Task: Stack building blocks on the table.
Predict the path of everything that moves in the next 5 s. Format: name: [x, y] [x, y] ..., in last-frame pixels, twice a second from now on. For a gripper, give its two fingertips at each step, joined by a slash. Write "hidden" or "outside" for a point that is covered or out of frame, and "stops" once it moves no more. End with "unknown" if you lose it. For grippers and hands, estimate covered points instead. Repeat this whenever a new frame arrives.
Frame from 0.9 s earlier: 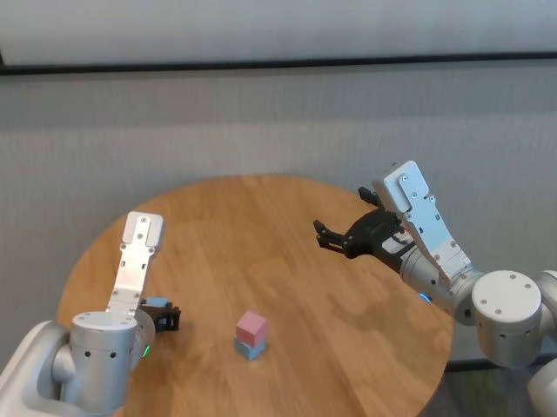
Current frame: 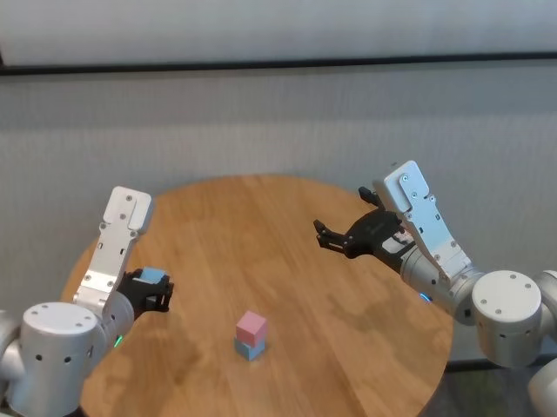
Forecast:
light blue block: [151, 281] [205, 284] [226, 295] [242, 301] [252, 311] [252, 315] [250, 315] [249, 315] [249, 316] [246, 314] [245, 312]
robot's left gripper: [150, 275]/[170, 280] [191, 273]/[211, 281] [220, 280]/[239, 291] [235, 287]/[253, 299] [245, 298]/[262, 311] [246, 301]/[263, 315] [245, 301]/[262, 314] [243, 301]/[260, 315] [243, 302]/[260, 315] [240, 301]/[256, 315] [240, 297]/[255, 311]

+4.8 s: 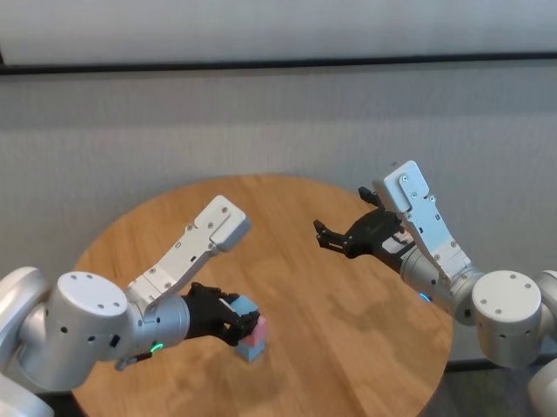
robot's left gripper: [239, 299]/[255, 313] [242, 297]/[258, 311] [243, 299]/[258, 313] [242, 300]/[258, 315] [244, 301]/[259, 315] [244, 301]/[259, 316] [242, 299]/[263, 319] [243, 294]/[275, 325] [246, 273]/[285, 306] [225, 238]/[270, 264] [166, 224]/[218, 243]

